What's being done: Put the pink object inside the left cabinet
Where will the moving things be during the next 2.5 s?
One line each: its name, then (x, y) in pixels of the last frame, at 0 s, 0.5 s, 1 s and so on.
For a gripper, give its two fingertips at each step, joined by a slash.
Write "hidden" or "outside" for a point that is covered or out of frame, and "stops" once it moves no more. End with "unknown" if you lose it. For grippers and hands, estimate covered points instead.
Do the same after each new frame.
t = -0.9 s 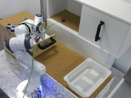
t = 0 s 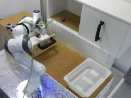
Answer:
small pink object: (40, 37) (47, 30) (56, 25) (64, 25) (68, 24) (68, 24)
gripper: (40, 35)/(39, 34) (46, 29)/(44, 27) (56, 24)/(54, 23) (65, 23)/(63, 22) (68, 22)/(66, 21) (68, 22)/(66, 21)

